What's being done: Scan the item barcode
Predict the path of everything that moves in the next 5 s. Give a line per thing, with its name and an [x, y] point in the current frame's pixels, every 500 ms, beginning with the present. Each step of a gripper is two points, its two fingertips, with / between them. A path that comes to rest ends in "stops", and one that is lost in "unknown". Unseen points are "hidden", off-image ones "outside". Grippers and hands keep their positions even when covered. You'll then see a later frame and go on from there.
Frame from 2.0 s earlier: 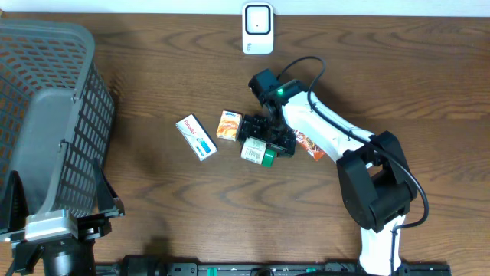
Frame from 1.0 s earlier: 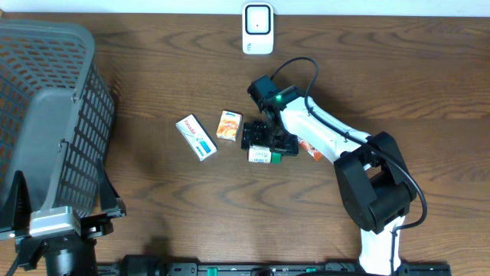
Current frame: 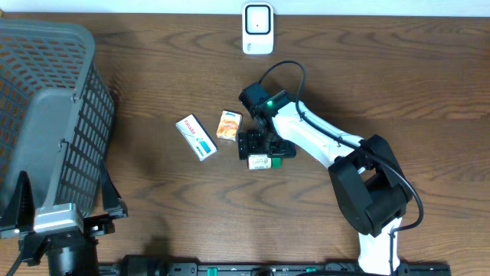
jar with green lid: [264, 160] [273, 163] [274, 163] [276, 169] [272, 150] [267, 130] [260, 95] [252, 50] [245, 14] hidden [259, 6]
robot's left gripper: [27, 170]/[100, 159] [25, 176]/[98, 164] [28, 175]/[101, 164] [33, 173]/[104, 163] [80, 208]/[134, 207] [85, 218]/[138, 219] stops
robot's right gripper: [245, 157]/[278, 156] [254, 161]/[288, 156] [256, 162]/[286, 157] [258, 170]/[287, 166] [255, 165]/[285, 164] [252, 150]/[281, 150] [239, 108]/[268, 104] [237, 49]/[269, 39] [233, 11]/[263, 4] outside [251, 13]/[279, 9]

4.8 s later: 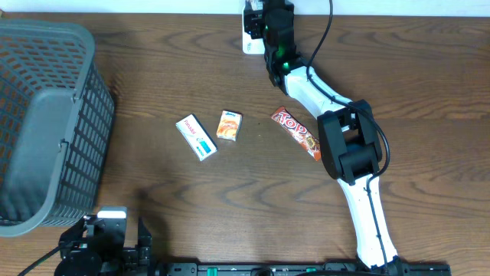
jar with green lid: [259, 6] hidden hidden [460, 134] [458, 127] stops
red candy bar: [301, 133] [301, 133] [301, 133] [301, 133] [301, 133] [301, 133] [301, 133] [301, 133] [289, 142] [276, 156] [254, 158]
robot's right gripper: [249, 2]/outside [294, 8]/[327, 5] [441, 90]/[473, 103] [450, 123]/[480, 146] [438, 45]/[472, 68] [283, 98]/[318, 90] [269, 116]/[298, 105] [268, 124]/[293, 114] [278, 122]/[284, 119] [266, 139]/[267, 139] [239, 137]/[240, 137]

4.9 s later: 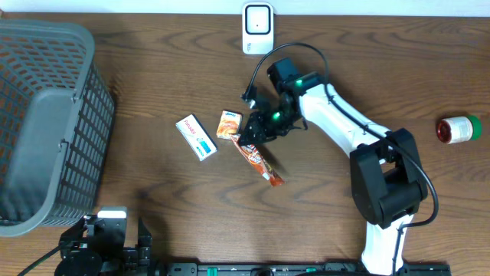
red candy bar: [257, 160] [236, 142] [231, 141] [241, 150] [242, 151] [242, 151] [242, 151] [242, 151] [242, 151] [243, 153] [244, 156]
robot's right gripper: [241, 142]/[241, 142] [221, 119]/[221, 119] [216, 121]/[215, 120] [240, 118]/[235, 111] [259, 93]/[254, 82] [239, 78]/[232, 78] [190, 110]/[220, 98] [246, 142]/[264, 114] [255, 164]/[265, 149] [251, 163]/[258, 151] [254, 164]/[254, 163]

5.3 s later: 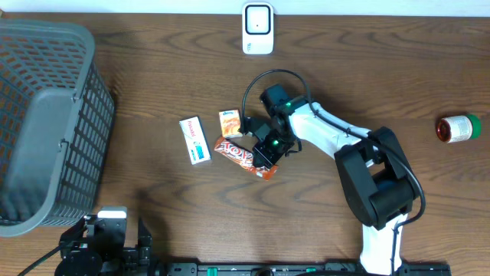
red candy bar: [245, 158] hidden [286, 133] [275, 139] [264, 145] [262, 146] [262, 146] [269, 146] hidden hidden [283, 144]
small orange packet: [230, 123] [241, 111] stops
robot's right gripper: [257, 164]/[257, 164] [318, 138]/[318, 138] [294, 143]/[294, 143] [261, 174]/[254, 155] [270, 177]/[291, 155] [262, 157]/[292, 143] [264, 163]/[285, 150] [278, 155]/[278, 155] [308, 144]/[308, 144] [283, 156]/[285, 154] [260, 188]/[275, 168]

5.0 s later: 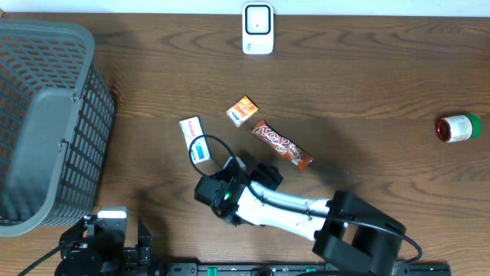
red candy bar: [283, 144] [283, 144] hidden hidden hidden [255, 163] [244, 143] [250, 146] stops
small orange packet: [242, 111] [242, 111] [242, 111] [242, 111] [242, 111] [242, 111] [242, 111] [253, 106] [263, 116] stops
robot's right gripper: [260, 188]/[275, 168] [258, 146]/[283, 124] [253, 133]/[271, 117] [264, 137]/[278, 128] [265, 143]/[266, 143] [231, 139]/[231, 139] [230, 127]/[230, 127] [241, 125]/[254, 123] [263, 125]/[290, 115] [261, 120]/[286, 99] [252, 129]/[271, 107]

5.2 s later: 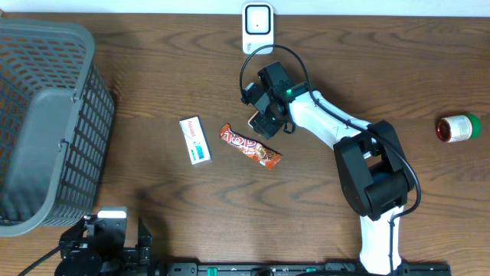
small orange packet: [261, 117] [273, 127] [258, 152] [252, 163] [252, 163] [252, 163] [251, 163] [249, 162] [247, 159] [247, 159] hidden
robot's right gripper: [257, 128]/[270, 114] [272, 135]/[283, 124] [259, 153]/[255, 131] [251, 158]/[243, 126] [228, 114]/[263, 129] [254, 141]/[269, 172] [242, 141]/[252, 173] [249, 153]/[256, 172] [235, 139]/[253, 142] [235, 140]/[271, 146] [235, 145]/[254, 174]

